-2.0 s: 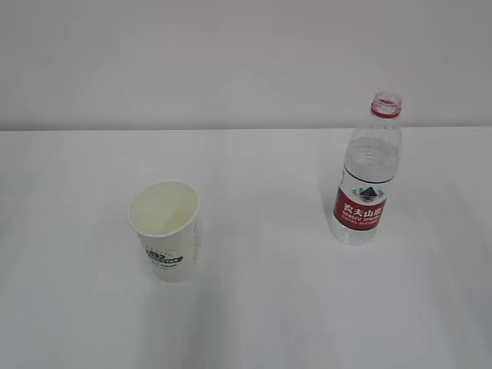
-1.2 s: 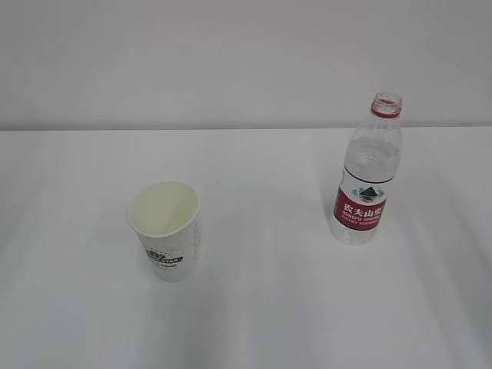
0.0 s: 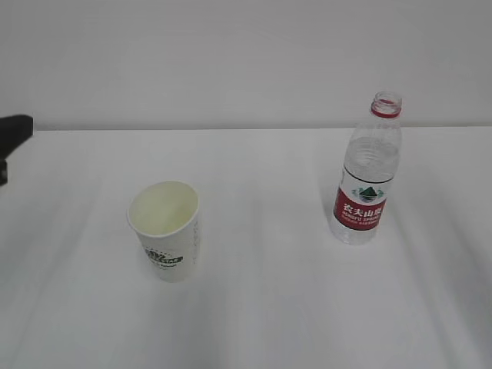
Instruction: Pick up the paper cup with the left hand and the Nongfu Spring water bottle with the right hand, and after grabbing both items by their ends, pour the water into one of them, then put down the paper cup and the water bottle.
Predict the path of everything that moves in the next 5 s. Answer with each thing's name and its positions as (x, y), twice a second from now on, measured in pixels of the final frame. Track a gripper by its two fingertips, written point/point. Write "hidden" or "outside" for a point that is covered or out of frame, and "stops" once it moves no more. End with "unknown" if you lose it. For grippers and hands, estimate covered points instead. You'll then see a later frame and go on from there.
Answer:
robot's left gripper: outside/(34, 118) (8, 164)/(40, 174) (8, 162)/(39, 171) (8, 160)/(37, 168) (25, 180)/(64, 190) (48, 178)/(85, 191) (46, 215)/(81, 228) (67, 254)/(99, 271) (80, 262)/(109, 284) stops
robot's right gripper: outside outside outside (487, 130)/outside (458, 139)/outside (439, 181)/(486, 171) (428, 209)/(471, 204) (417, 244)/(459, 234) (406, 230)/(446, 220) (377, 236)/(412, 224) (371, 220)/(410, 207)

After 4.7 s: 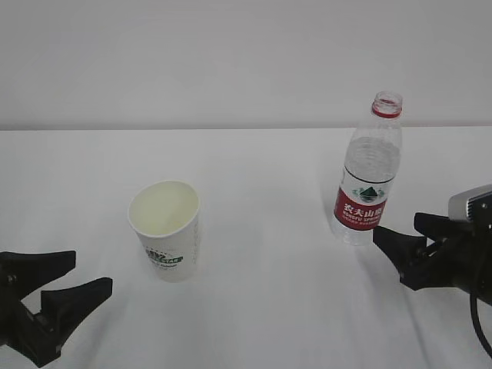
clear water bottle with red label: (367, 173) (367, 173) (367, 173) (367, 172) (367, 172) (368, 171) (369, 169) (371, 169) (383, 171) (423, 177) (458, 213)
robot's right gripper: (377, 235)/(412, 222) (369, 207)/(408, 193) (353, 212)/(389, 196) (338, 205)/(371, 189) (335, 193)/(367, 177) (338, 191)/(362, 179) (340, 190)/(360, 180) (340, 189)/(360, 180) (351, 191)/(371, 183) (388, 196)/(413, 189) (425, 230)/(454, 225)

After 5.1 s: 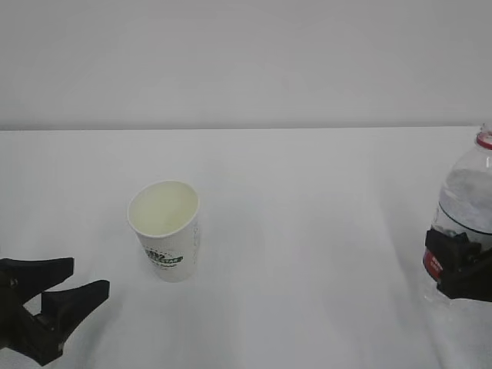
white paper cup: (166, 229) (166, 229) (166, 229) (166, 229) (166, 229) (166, 229) (166, 229) (166, 229) (166, 229) (171, 230) (177, 231)
clear water bottle with red label: (464, 219) (482, 220) (482, 207) (483, 195) (483, 185) stops
robot's left gripper: (78, 269)/(106, 288) (80, 271)/(104, 287) (77, 268)/(100, 283) (84, 234)/(110, 247) (95, 235)/(131, 257) (117, 241)/(149, 268) (129, 237)/(158, 268) (140, 247)/(167, 277) (149, 247)/(175, 277) (158, 239)/(182, 271) (175, 236)/(198, 269)
robot's right gripper: (428, 236)/(458, 231) (451, 237)/(483, 234) (452, 205)/(484, 202) stops

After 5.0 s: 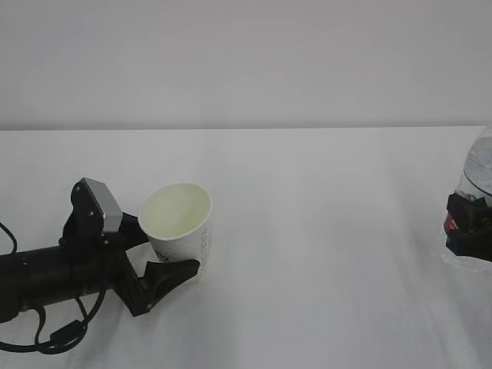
white paper cup: (177, 231) (180, 230) (179, 230) (183, 230) (198, 230) (230, 214) (276, 210) (291, 227) (307, 244) (333, 238) (354, 250)
robot's left gripper: (175, 236)/(198, 269) (191, 230)/(214, 263) (192, 232)/(212, 259) (193, 231)/(212, 257) (209, 233)/(228, 261) (240, 215)/(261, 242) (286, 215)/(308, 246) (307, 230)/(331, 263) (317, 249)/(341, 283) (344, 246)/(368, 284) (360, 262)/(384, 303)
robot's right gripper: (452, 202)/(484, 200) (452, 202)/(484, 200) (452, 202)/(484, 200) (452, 202)/(484, 200) (452, 202)/(484, 200) (452, 202)/(484, 200) (452, 202)/(484, 200) (452, 202)/(484, 200) (449, 203)/(481, 199) (457, 190)/(490, 185) (475, 193)/outside

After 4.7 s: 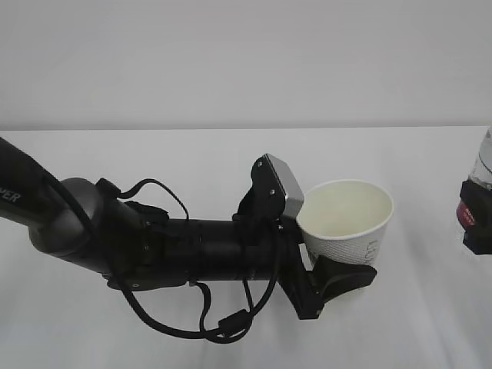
white paper cup: (344, 236) (362, 261) (370, 271) (373, 268) (374, 271) (375, 276) (378, 279) (387, 286) (386, 278) stops
clear water bottle with red label: (490, 173) (490, 186) (490, 192) hidden hidden (490, 177) (490, 176) (490, 174) (490, 178) (490, 181) (490, 187)
robot's left gripper: (353, 243)/(377, 281) (371, 274)/(395, 319) (377, 280)/(400, 325) (379, 277)/(402, 322) (380, 276)/(404, 321) (382, 284)/(404, 330) (382, 284)/(404, 331) (397, 299)/(419, 349) (394, 285)/(420, 331) (391, 286)/(417, 332) (390, 286)/(416, 332)
robot's right gripper: (465, 187)/outside (482, 196)/outside outside outside outside outside outside outside outside outside outside

